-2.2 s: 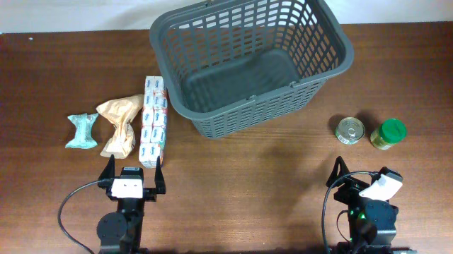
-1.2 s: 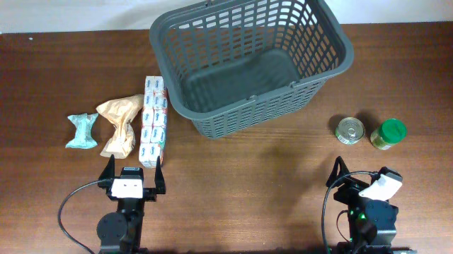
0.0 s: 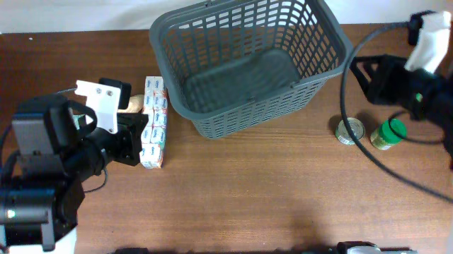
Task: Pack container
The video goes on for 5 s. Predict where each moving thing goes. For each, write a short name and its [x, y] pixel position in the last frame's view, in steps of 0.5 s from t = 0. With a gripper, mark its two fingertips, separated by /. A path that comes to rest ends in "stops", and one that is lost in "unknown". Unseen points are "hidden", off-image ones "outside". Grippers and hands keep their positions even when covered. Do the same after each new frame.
grey plastic basket: [251, 66] [251, 66] [251, 66] [251, 66] [251, 66] [251, 66] [252, 66] [255, 65] [257, 63] [260, 62] [263, 61]
robot's left gripper: [142, 115]/[143, 115] [182, 145]/[182, 145] [212, 132]/[212, 132] [209, 132]/[209, 132] [209, 132]/[209, 132] [208, 132]/[208, 132] [207, 132]/[207, 132] [195, 124]/[195, 124] [185, 114]/[185, 114] [181, 107]/[181, 107] [140, 96]/[166, 99]
robot's right gripper: [353, 62]/[360, 63] [334, 49]/[334, 49] [313, 51]/[313, 51] [312, 68]/[312, 68] [321, 60]/[321, 60] [319, 46]/[319, 46] [316, 70]/[316, 70] [314, 81]/[314, 81] [310, 82]/[310, 82] [311, 85]/[311, 85] [319, 37]/[339, 36]

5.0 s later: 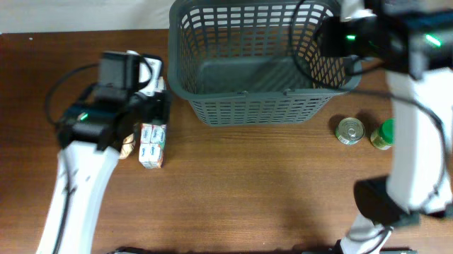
tissue multipack: [154, 121] [154, 121] [154, 121] [149, 114] [142, 103] [169, 23] [255, 31] [255, 58] [251, 67] stops
robot's left gripper: [140, 96]/[166, 99] [90, 105]/[129, 103] [124, 113]/[152, 114] [147, 126]/[165, 128] [139, 106]/[144, 106] outside [260, 24]/[261, 32] [245, 29]/[247, 54] outside/[233, 32] [68, 63]/[114, 72] [99, 113]/[132, 113]
robot's right gripper: [319, 37]/[339, 36] outside outside stops

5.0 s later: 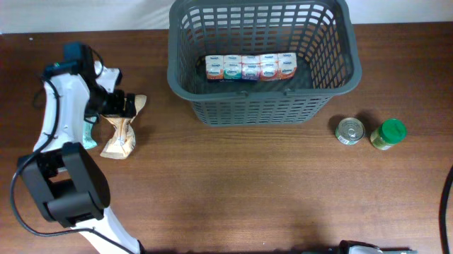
tan paper pouch: [121, 126] [121, 126] [125, 129] [212, 62] [278, 40] [289, 76] [274, 90] stops
teal packet: [83, 131] [83, 131] [83, 131] [83, 131] [83, 131] [83, 131] [83, 131] [83, 131] [84, 131] [86, 132] [119, 121]
robot's left gripper: [99, 113]/[132, 113] [112, 133]/[141, 130] [125, 131]/[125, 131] [120, 0]/[120, 0] [263, 19]/[263, 19] [283, 69]/[285, 76] outside/[230, 20] [63, 79]/[99, 79] [63, 123]/[96, 115] [76, 134]/[101, 128] [80, 101]/[81, 101]

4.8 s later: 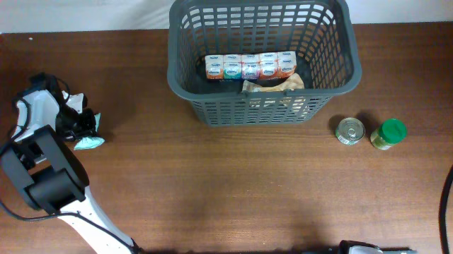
teal packet: [88, 132] [165, 105] [242, 77] [221, 86] [217, 88] stops
robot's left gripper: [89, 135]/[90, 135] [98, 3]/[99, 3] [249, 47]/[250, 49] [213, 67]/[226, 94] [187, 0]/[223, 35] [11, 50]/[69, 53] [49, 90]/[94, 90] stops
robot's right gripper: outside outside outside outside outside outside [452, 76]/outside [420, 76]/outside [392, 109]/[420, 130] [367, 120]/[393, 140] [369, 123]/[394, 143]

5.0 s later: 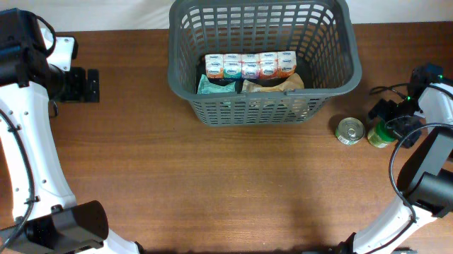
green-lidded jar: [384, 133] [384, 133] [384, 134] [410, 102] [363, 44] [295, 57] [288, 78] stops
robot's right gripper: [369, 123]/[394, 143] [373, 128]/[393, 144] [376, 130]/[390, 142] [390, 116]/[406, 129] [356, 46]/[381, 46] [285, 62]/[303, 62] [311, 39]/[345, 42] [449, 64]/outside [367, 96]/[391, 111] [348, 119]/[376, 129] [339, 118]/[366, 126]

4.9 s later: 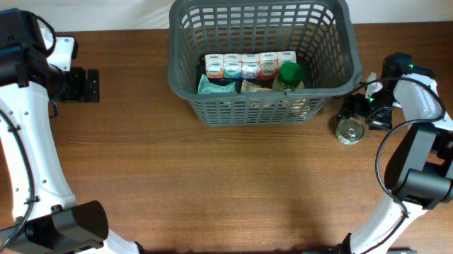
small tin can: [350, 131] [349, 131] [348, 131] [348, 131] [349, 131] [358, 133] [361, 133] [363, 134] [359, 136] [378, 59] [285, 56]
robot's right gripper: [340, 118]/[367, 127] [336, 128]/[360, 135] [335, 127]/[358, 134] [335, 128]/[359, 134] [336, 129]/[363, 136] [349, 133]/[376, 141] [350, 132]/[375, 141] [354, 133]/[371, 139] [349, 135]/[366, 143] [401, 43]/[425, 52] [264, 53]/[281, 43]

